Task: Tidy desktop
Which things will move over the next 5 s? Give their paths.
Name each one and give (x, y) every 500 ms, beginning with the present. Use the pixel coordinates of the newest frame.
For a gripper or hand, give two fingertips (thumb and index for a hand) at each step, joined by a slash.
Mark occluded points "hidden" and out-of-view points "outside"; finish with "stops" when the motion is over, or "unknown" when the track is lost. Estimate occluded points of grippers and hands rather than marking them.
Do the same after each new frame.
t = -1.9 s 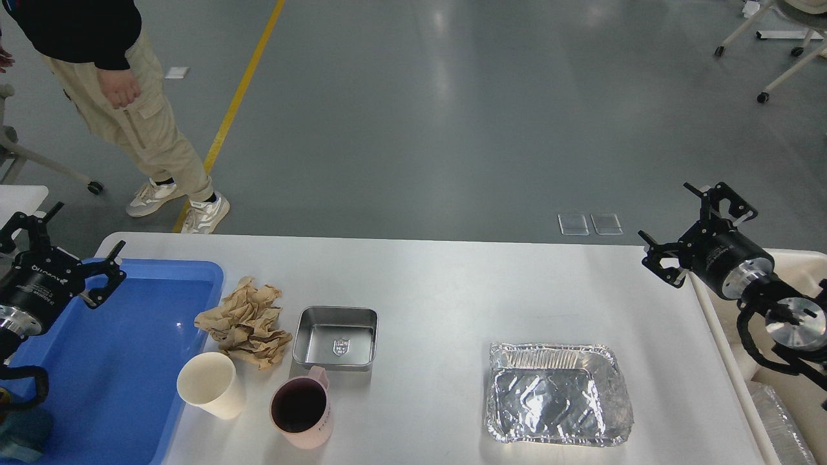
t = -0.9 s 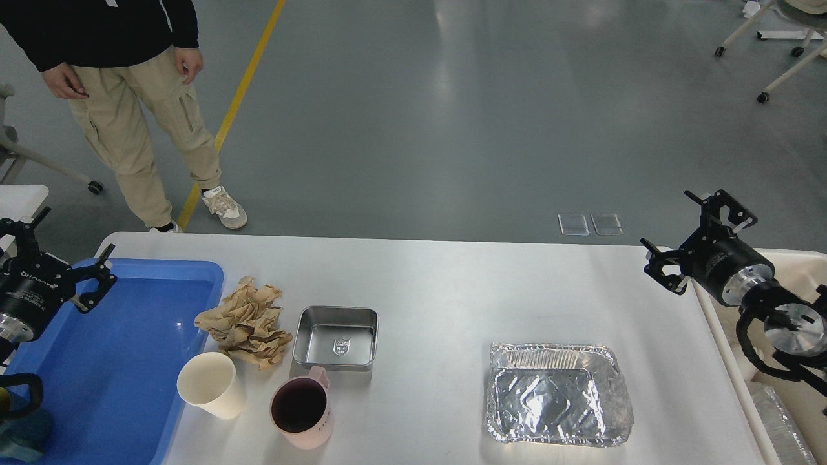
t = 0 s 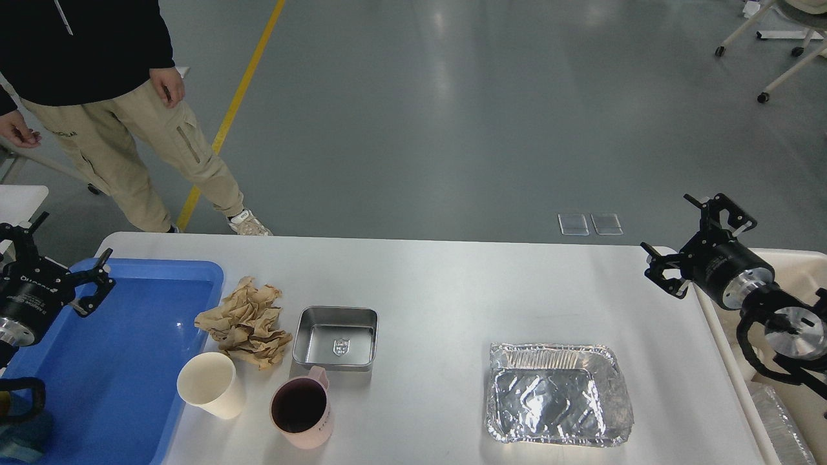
hand on the left: (37, 136)/(32, 146) (67, 134)/(64, 146) (44, 99)/(42, 108) (53, 101)/(45, 110) (56, 115)/(54, 124) (61, 121)/(60, 130) stops
hand on the right: (162, 98)/(169, 108) (182, 97)/(188, 107) (180, 57)/(184, 69) (176, 59)/(181, 71) (179, 90)/(182, 102) (176, 98)/(177, 109) stops
robot's left gripper: (52, 216)/(109, 249) (72, 220)/(123, 257) (59, 206)/(100, 251) (60, 197)/(68, 248) (3, 193)/outside (14, 223)/outside (55, 254)/(24, 292) (127, 273)/(81, 282) (238, 299)/(197, 282) (302, 348)/(275, 312) (308, 383)/(285, 343)
robot's right gripper: (683, 194)/(644, 238) (678, 195)/(640, 239) (664, 200)/(628, 244) (662, 196)/(627, 240) (666, 201)/(631, 245) (666, 208)/(631, 253) (678, 208)/(643, 253) (669, 209)/(635, 254) (668, 205)/(634, 250) (664, 202)/(631, 248) (672, 196)/(637, 242)

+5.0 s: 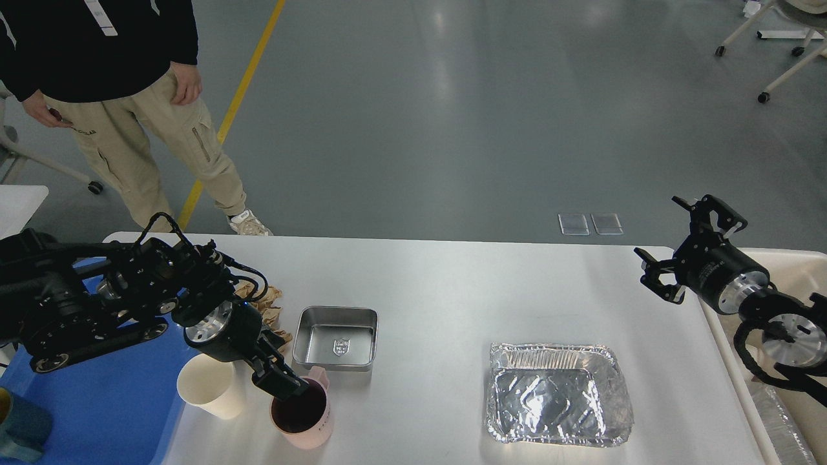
pink mug: (302, 409) (302, 409) (302, 409) (297, 412) (287, 417) (277, 422) (283, 415) (296, 405) (337, 359) (301, 293) (170, 293)
robot's left gripper: (307, 381)/(284, 342) (324, 411)/(306, 367) (303, 406)/(286, 362) (287, 406)/(270, 362) (290, 413)/(282, 376) (274, 393)/(271, 382) (274, 386)/(274, 386) (296, 373)/(296, 372) (364, 330)/(363, 328) (291, 268)/(289, 267) (137, 264)/(135, 262)

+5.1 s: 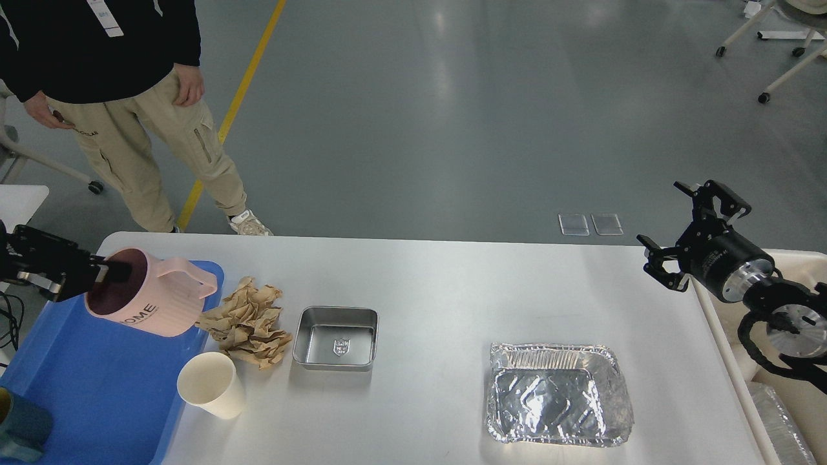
pink mug: (149, 293) (70, 362) (42, 391) (63, 409) (83, 422) (99, 421) (99, 426) stops
robot's left gripper: (118, 275)/(116, 273) (57, 333)/(55, 331) (22, 365)/(20, 361) (71, 389)/(69, 386) (71, 396)/(69, 392) (113, 393)/(97, 370) (131, 336)/(92, 316) (163, 226)/(123, 243) (174, 246)/(146, 280) (122, 268)/(100, 315) (66, 308)/(51, 366)

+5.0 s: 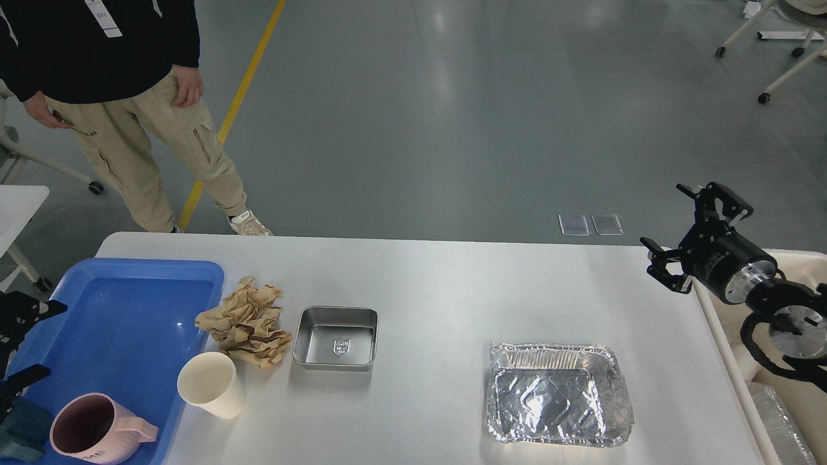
small steel tray: (336, 338) (336, 338) (336, 338) (336, 338) (336, 338) (336, 338) (336, 338) (336, 338) (338, 338) (339, 340) (337, 364)
robot's left gripper: (65, 308)/(49, 367) (72, 283)/(50, 332) (124, 285)/(83, 306) (185, 280)/(143, 281) (256, 301)/(218, 288) (292, 317)/(256, 300) (312, 329)/(278, 311) (308, 332)/(280, 317) (323, 340)/(299, 325) (310, 337)/(303, 332) (306, 338)/(305, 338)

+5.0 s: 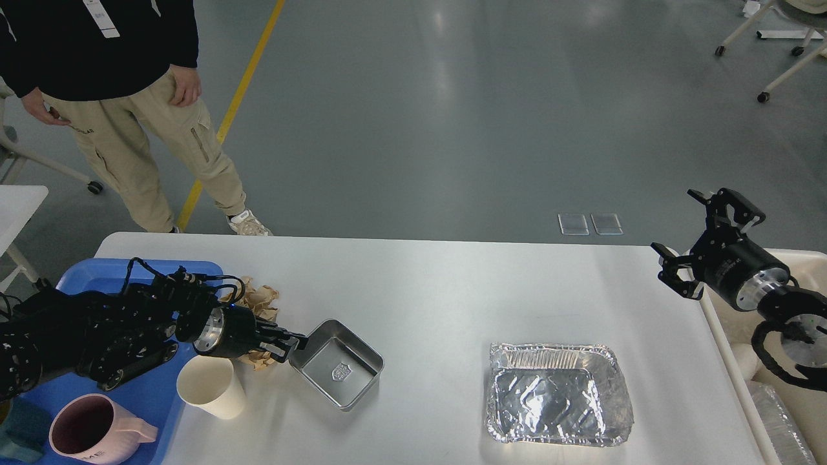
small steel tray: (337, 366) (347, 333) (295, 289) (210, 253) (104, 238) (90, 270) (109, 302) (132, 329) (147, 342) stops
robot's left gripper: (306, 339)/(305, 338) (315, 314)/(314, 314) (258, 272)/(256, 272) (161, 238)/(159, 237) (47, 224)/(45, 224) (34, 266)/(30, 266) (68, 289)/(65, 288) (94, 312)/(91, 311) (119, 326)/(93, 321) (126, 319)/(90, 312) (144, 258)/(107, 267)

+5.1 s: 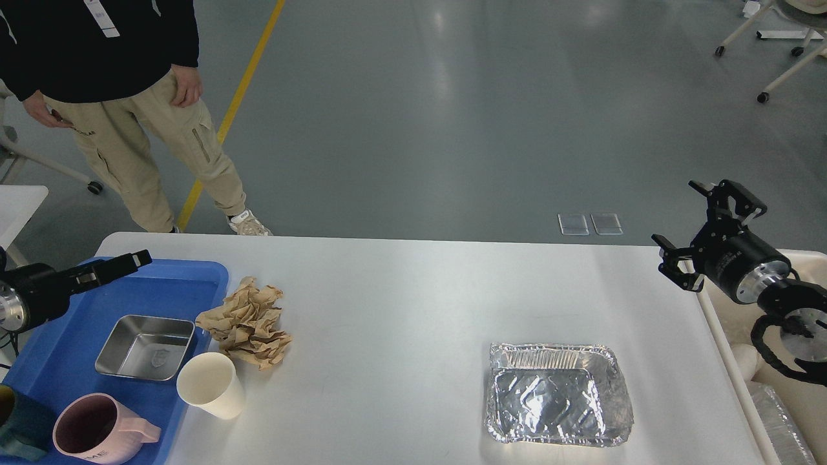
robot's left gripper: (150, 249)/(113, 261) (200, 204)/(174, 235) (164, 179)/(180, 225) (125, 169)/(163, 213) (78, 154)/(126, 196) (93, 178)/(138, 220) (102, 179)/(147, 221) (117, 183)/(160, 224) (129, 184)/(171, 225) (125, 184)/(167, 225) (114, 187)/(157, 228)
robot's right gripper: (689, 180)/(655, 229) (688, 186)/(655, 234) (692, 186)/(659, 234) (712, 182)/(678, 231) (737, 179)/(704, 231) (787, 167)/(752, 221) (821, 177)/(806, 234) (814, 349)/outside outside (744, 371)/(774, 416) (635, 392)/(664, 418)

